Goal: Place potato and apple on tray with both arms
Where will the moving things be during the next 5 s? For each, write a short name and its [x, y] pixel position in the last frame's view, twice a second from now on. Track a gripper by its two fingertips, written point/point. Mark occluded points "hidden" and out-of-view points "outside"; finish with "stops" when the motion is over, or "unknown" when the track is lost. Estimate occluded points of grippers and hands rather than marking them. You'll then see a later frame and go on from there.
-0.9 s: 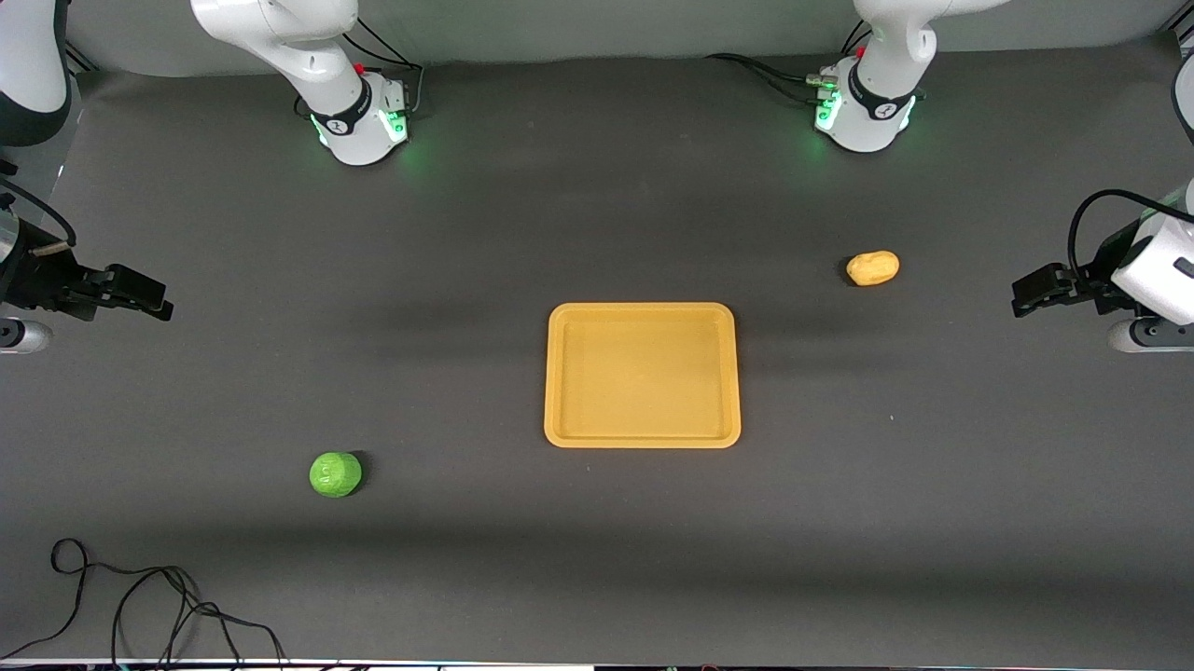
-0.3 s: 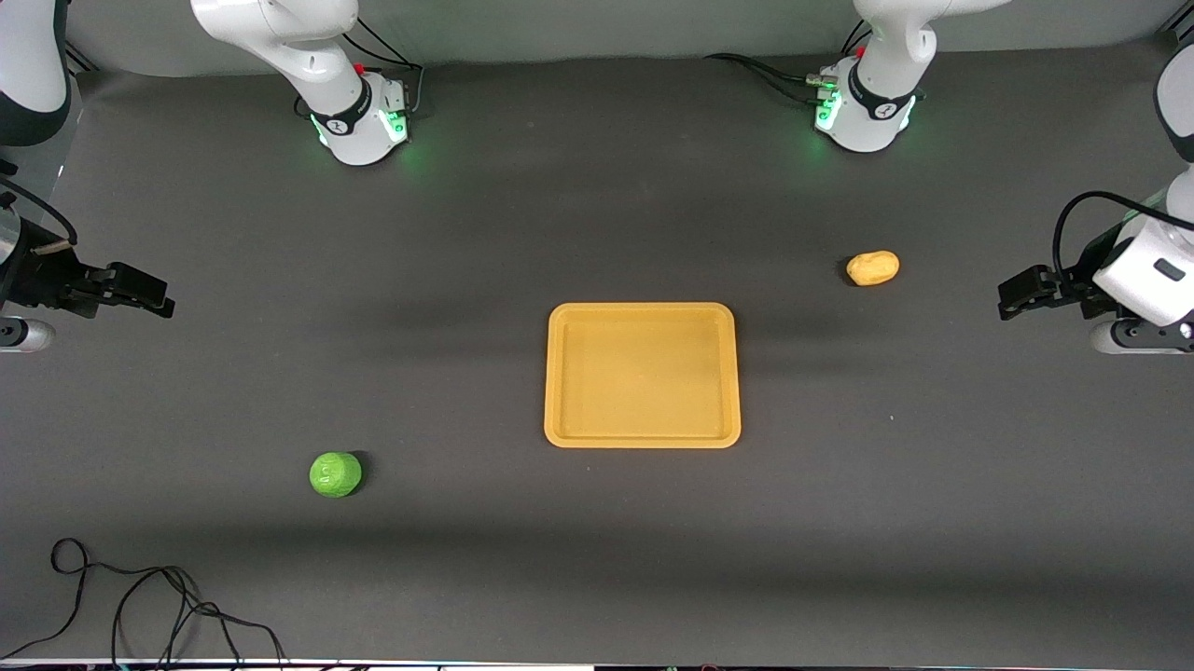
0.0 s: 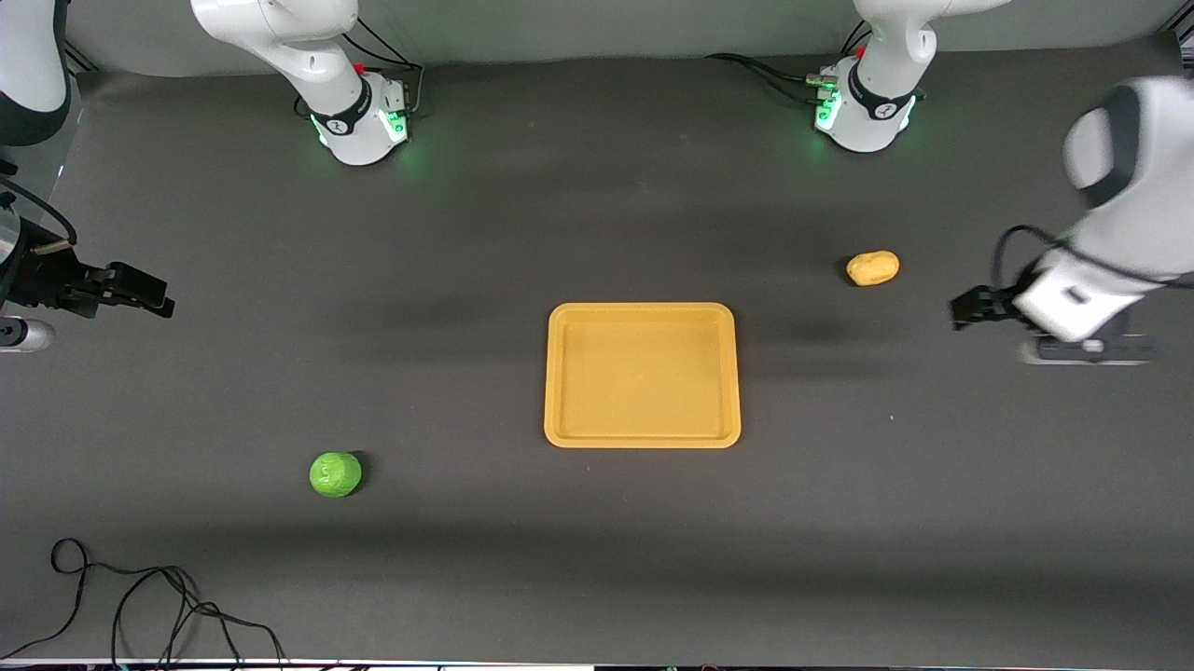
yellow potato: [871, 268] [871, 268] [871, 268] [871, 268] [871, 268] [866, 280] [786, 315] [723, 351] [712, 365] stops
green apple: [336, 473] [336, 473] [336, 473] [336, 473] [336, 473] [336, 473] [336, 473] [335, 473] [318, 475] [261, 435] [264, 379]
robot's left gripper: [958, 324]/[1025, 323] [881, 275]/[933, 277] [855, 256]/[901, 265] [853, 256]/[899, 265] [852, 266]/[894, 274] [855, 271]/[897, 276] [783, 326]/[828, 315] [683, 362]/[719, 336] [695, 380]/[725, 350] [699, 385]/[730, 355] [717, 394]/[758, 359]
robot's right gripper: [99, 311]/[169, 311] [98, 312]/[168, 312] [102, 314]/[172, 314] [129, 353]/[201, 349] [155, 415]/[227, 409] [219, 460]/[281, 455] [275, 475]/[328, 472] [307, 477]/[356, 475] [312, 482]/[349, 481] [244, 449]/[289, 446] [206, 382]/[255, 377]

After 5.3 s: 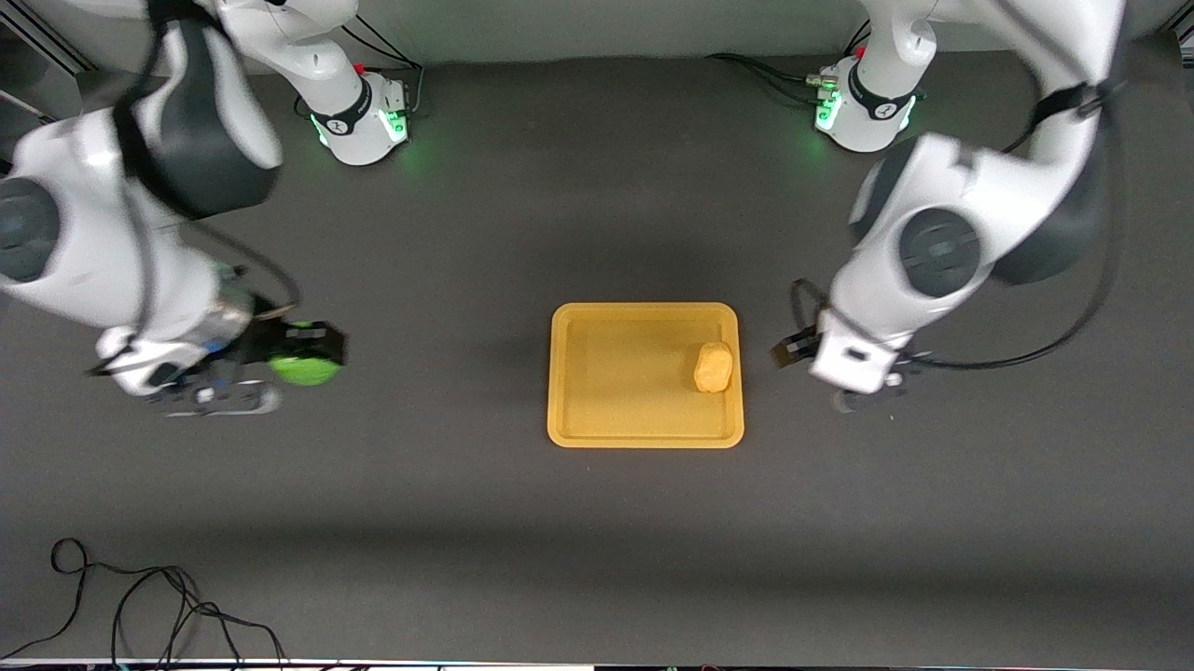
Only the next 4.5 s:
green apple: [304, 354] [541, 312] [601, 335] [636, 356] [636, 368] stops
robot's left gripper: [791, 358]/[849, 333] [946, 325]/[1016, 327] [984, 277]/[1060, 287] [1000, 271]/[1080, 284] [1032, 245]/[1117, 258] stops
robot's right gripper: [288, 361]/[337, 359] [522, 308]/[569, 314] [606, 318]/[648, 325] [613, 362]/[650, 367] [617, 371]/[654, 376] [613, 368]/[664, 376] [526, 331]/[591, 343] [323, 317]/[395, 321] [134, 300]/[205, 301] [92, 301]/[162, 303]

